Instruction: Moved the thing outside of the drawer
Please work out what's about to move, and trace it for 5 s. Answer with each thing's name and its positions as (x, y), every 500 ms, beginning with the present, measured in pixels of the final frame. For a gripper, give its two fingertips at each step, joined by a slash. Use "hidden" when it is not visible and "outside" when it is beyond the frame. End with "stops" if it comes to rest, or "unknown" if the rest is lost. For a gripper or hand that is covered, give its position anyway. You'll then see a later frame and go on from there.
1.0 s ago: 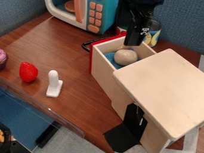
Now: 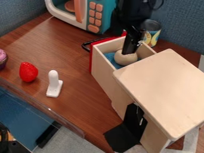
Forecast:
beige toy potato: (126, 57) (126, 57) (126, 57) (126, 58) (125, 58) (110, 45) (84, 23) (59, 7) (36, 18) (23, 25) (17, 31)
black robot gripper: (128, 54)/(117, 34) (129, 59)/(116, 43) (132, 64)/(118, 48) (133, 69)/(118, 53) (133, 69)/(119, 57) (118, 55)/(104, 44) (95, 31)/(78, 22) (71, 14)/(52, 7) (47, 24)/(28, 19) (34, 32)/(14, 27) (28, 37)/(7, 33)

